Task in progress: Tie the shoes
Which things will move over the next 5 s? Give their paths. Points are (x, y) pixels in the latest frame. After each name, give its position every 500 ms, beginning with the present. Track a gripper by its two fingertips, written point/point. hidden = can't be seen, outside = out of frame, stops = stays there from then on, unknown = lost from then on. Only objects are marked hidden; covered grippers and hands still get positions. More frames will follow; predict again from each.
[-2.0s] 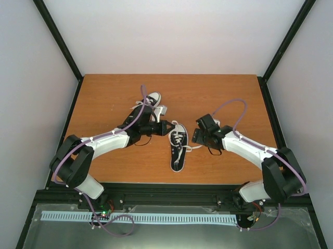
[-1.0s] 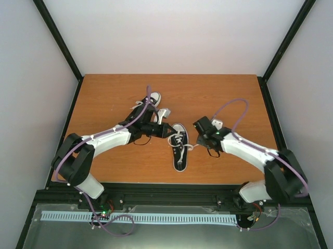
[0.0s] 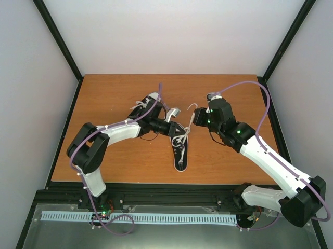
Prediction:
robot's left gripper: (184, 133)/(185, 133) (186, 134)/(188, 135) (188, 134)/(190, 135) (188, 135)/(191, 136) (190, 136)/(191, 137) (188, 137)/(188, 137) (179, 138)/(179, 138) (176, 134)/(176, 134) (177, 134)/(177, 134) (177, 133)/(177, 133) (178, 130)/(178, 130)
robot's right gripper: (196, 110)/(196, 110) (194, 110)/(194, 110) (192, 111)/(192, 111) (191, 111)/(192, 111) (191, 111)/(192, 111) (187, 112)/(187, 112) (171, 108)/(180, 110) (184, 121)/(196, 121) (179, 134)/(187, 133) (186, 132)/(186, 132) (196, 130)/(214, 130)

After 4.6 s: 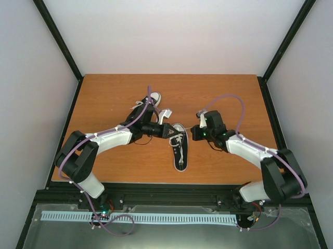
robot's right gripper: (192, 130)/(192, 130) (196, 128)/(215, 128) (175, 124)/(186, 116) (169, 131)/(176, 123) (168, 137)/(173, 131) (170, 142)/(174, 137) (171, 142)/(174, 139) (173, 140)/(178, 135) (171, 134)/(177, 125) (169, 142)/(172, 135) (170, 144)/(172, 140)

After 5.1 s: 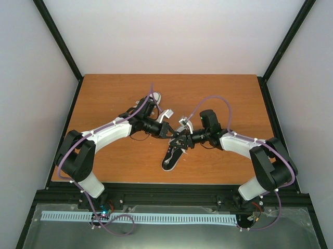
robot's left gripper: (177, 136)/(177, 136) (176, 135)/(176, 135) (160, 133)/(168, 136) (170, 140)/(174, 143) (173, 138)/(178, 141) (176, 138)/(179, 141) (177, 138)/(180, 141) (178, 138)/(178, 138) (173, 133)/(173, 133) (165, 131)/(165, 131) (163, 130)/(163, 130)
robot's right gripper: (170, 144)/(172, 140) (172, 141)/(173, 141) (175, 140)/(175, 140) (177, 136)/(177, 136) (177, 136)/(178, 136) (177, 136)/(177, 136) (177, 135)/(177, 136) (178, 136)/(178, 136) (180, 136)/(191, 138) (179, 151)/(187, 149) (182, 147)/(184, 146)

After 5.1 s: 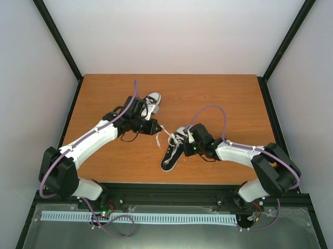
robot's left gripper: (160, 129)/(160, 129) (142, 134)/(142, 134) (138, 137)/(138, 137) (132, 141)/(144, 136) (152, 154)/(162, 151) (165, 159)/(175, 158) (156, 140)/(166, 144) (160, 139)/(168, 146) (165, 143)/(167, 144) (169, 137)/(169, 137) (166, 136)/(171, 140)
robot's right gripper: (183, 147)/(184, 147) (208, 143)/(208, 143) (224, 146)/(224, 146) (220, 153)/(220, 153) (219, 149)/(219, 149) (220, 149)/(220, 149) (219, 148)/(219, 148) (217, 145)/(217, 145) (216, 144)/(216, 144) (217, 143)/(217, 143) (215, 136)/(215, 136)

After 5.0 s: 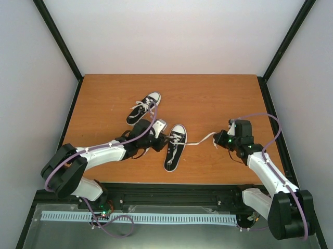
robot's left gripper: (166, 137)/(171, 140) (168, 134)/(175, 136) (170, 139)/(172, 139) (172, 144)/(172, 144) (172, 145)/(172, 145) (174, 142)/(174, 142) (173, 144)/(174, 144) (174, 141)/(175, 141) (163, 134)/(174, 136) (143, 123)/(155, 122) (146, 128)/(154, 128)
robot's right gripper: (215, 136)/(215, 136) (214, 134)/(215, 134) (215, 135)/(215, 135) (210, 123)/(210, 123) (169, 115)/(181, 117) (172, 144)/(183, 135) (166, 148)/(176, 139) (168, 142)/(172, 138) (173, 139)/(173, 139) stops

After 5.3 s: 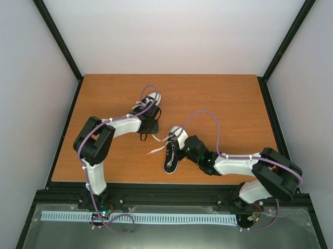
robot's left gripper: (149, 129)/(154, 129) (152, 128)/(152, 128) (156, 123)/(156, 123) (168, 152)/(168, 152) (177, 175)/(178, 175) (167, 150)/(176, 161) (163, 128)/(174, 131) (173, 137)/(179, 138) (174, 139)/(180, 140) (177, 140)/(178, 140) (177, 139)/(177, 139)
robot's right gripper: (172, 140)/(172, 140) (172, 141)/(173, 140) (173, 142)/(173, 141) (173, 141)/(173, 141) (173, 140)/(173, 140) (172, 141)/(173, 141) (173, 144)/(173, 144) (172, 144)/(172, 144) (172, 145)/(172, 145) (171, 145)/(173, 144) (177, 153)/(185, 148)

